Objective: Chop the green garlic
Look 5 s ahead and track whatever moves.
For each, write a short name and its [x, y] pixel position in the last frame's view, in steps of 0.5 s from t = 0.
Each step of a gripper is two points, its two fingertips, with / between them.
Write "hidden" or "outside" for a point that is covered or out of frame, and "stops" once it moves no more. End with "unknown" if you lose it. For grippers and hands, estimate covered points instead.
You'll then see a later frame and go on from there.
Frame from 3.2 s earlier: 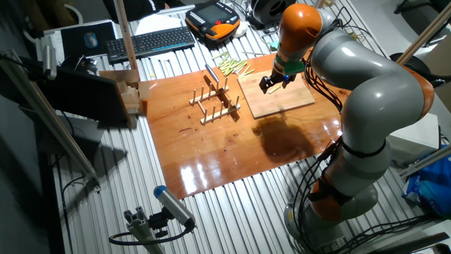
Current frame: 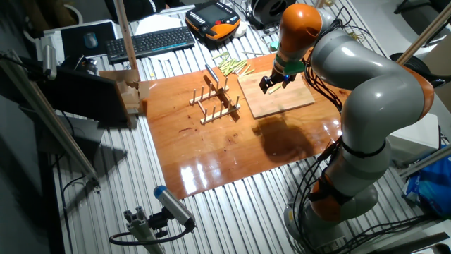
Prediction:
gripper: [264, 92]/[282, 88] [265, 93]/[280, 88] [269, 93]/[276, 90] [272, 92]/[273, 92] [273, 92]/[273, 92] [273, 92]/[273, 92] [269, 90]/[270, 90] [256, 89]/[257, 89] [246, 96]/[246, 96] [240, 97]/[240, 97] [240, 97]/[240, 97]

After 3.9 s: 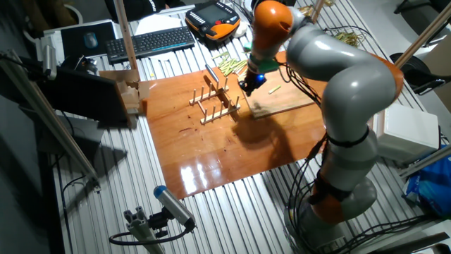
gripper: [246, 96]/[246, 96] [240, 97]/[240, 97] [240, 97]/[240, 97] [231, 90]/[232, 90] [224, 87]/[229, 84] [222, 87]/[227, 84] [222, 89]/[227, 86] [222, 92]/[227, 89] [223, 92]/[228, 90] [225, 92]/[226, 91] [226, 88]/[227, 88]

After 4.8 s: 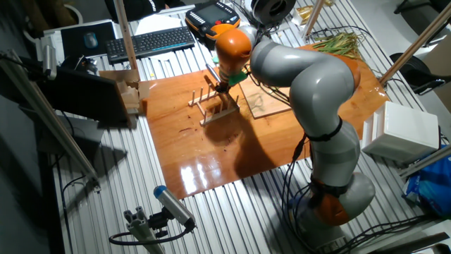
steel cleaver: [221, 90] [224, 87] [228, 85] [236, 80] [239, 81] [237, 80] [237, 80] [245, 79] [256, 76] [264, 75] [268, 74]
gripper: [225, 91]/[226, 91] [227, 87]/[227, 87] [228, 84]/[229, 84] [235, 81]/[235, 80] [239, 79]/[240, 79] [240, 79]/[240, 79] [240, 79]/[240, 79] [243, 77]/[244, 77] [254, 74]/[254, 74] [264, 72]/[265, 72] [268, 72]/[268, 71]

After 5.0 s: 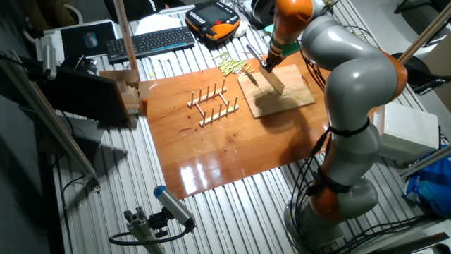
steel cleaver: [268, 74] [273, 70] [273, 77] [274, 79] [275, 80] [275, 81] [275, 83] stops
gripper: [268, 72]/[268, 71] [274, 68]/[274, 67] [272, 77]/[273, 77] [274, 80]/[274, 79] [274, 80]/[275, 79] [274, 80]/[275, 79] [274, 83]/[274, 83] [274, 85]/[274, 85] [273, 86]/[273, 86] stops

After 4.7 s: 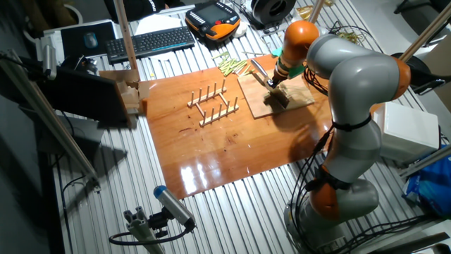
gripper: [271, 88]/[272, 88] [271, 89]/[272, 89] [276, 80]/[276, 80] [273, 82]/[273, 82] [270, 84]/[271, 84] [269, 86]/[270, 86] [267, 85]/[268, 85] [268, 86]/[268, 86] [270, 89]/[270, 89] [270, 81]/[270, 81] [268, 83]/[268, 83]

